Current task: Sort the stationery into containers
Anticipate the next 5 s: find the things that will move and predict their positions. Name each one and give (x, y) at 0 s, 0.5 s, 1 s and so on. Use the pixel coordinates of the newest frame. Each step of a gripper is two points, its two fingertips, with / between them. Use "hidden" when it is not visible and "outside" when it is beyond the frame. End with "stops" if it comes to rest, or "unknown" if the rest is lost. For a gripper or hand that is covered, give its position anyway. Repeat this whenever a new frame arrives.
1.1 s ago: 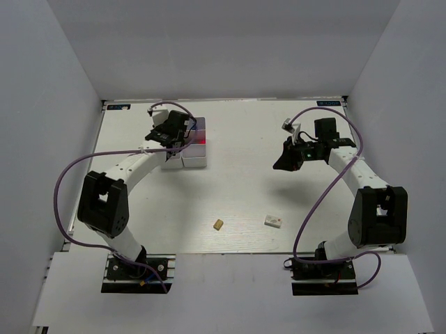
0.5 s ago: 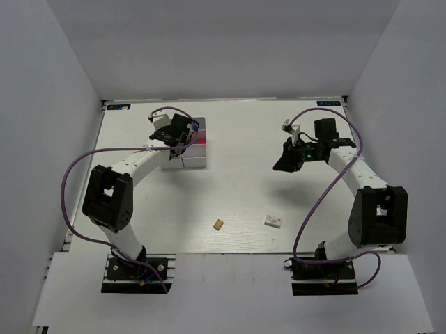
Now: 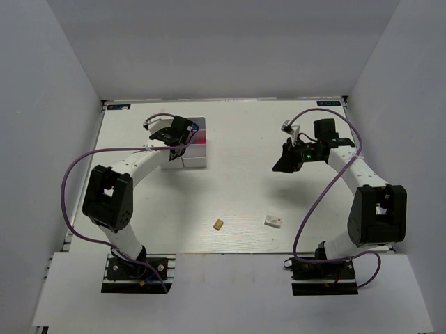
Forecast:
robot's left gripper: (167, 153)/(171, 150) (167, 153)/(173, 148) (161, 157)/(181, 147) (147, 191)/(165, 179) (142, 199)/(161, 186) (141, 199)/(160, 186) (141, 200)/(160, 186) (141, 201)/(160, 187) (141, 202)/(159, 188) (146, 199)/(164, 187) (178, 194)/(181, 193)
robot's right gripper: (273, 169)/(274, 167) (272, 172)/(274, 168) (255, 207)/(247, 190) (226, 222)/(215, 211) (220, 227)/(213, 220) (209, 198)/(207, 195) (184, 148)/(184, 144) (173, 144)/(173, 140) (170, 154)/(171, 150) (171, 153)/(171, 147) (223, 141)/(225, 136)

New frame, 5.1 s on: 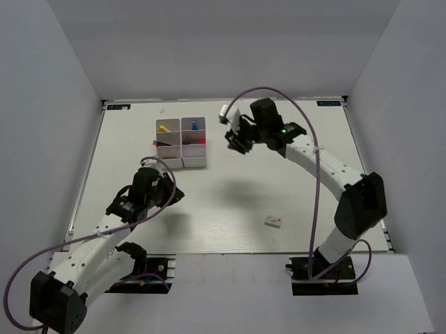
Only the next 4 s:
white rectangular eraser: (273, 221) (273, 221) (273, 221) (271, 217) (257, 196) (221, 152) hidden hidden (194, 157)
robot's left gripper: (178, 195)/(183, 193) (179, 195)/(195, 191) (177, 194)/(192, 190) (173, 197)/(188, 192) (173, 199)/(188, 194) (172, 204)/(187, 198) stops
robot's right gripper: (227, 148)/(231, 140) (270, 220)/(272, 201) (272, 224)/(274, 205) (268, 221)/(270, 209) (253, 195)/(255, 188) (201, 150)/(202, 143) (188, 152)/(189, 145) (188, 153)/(190, 139) (196, 151)/(200, 134)

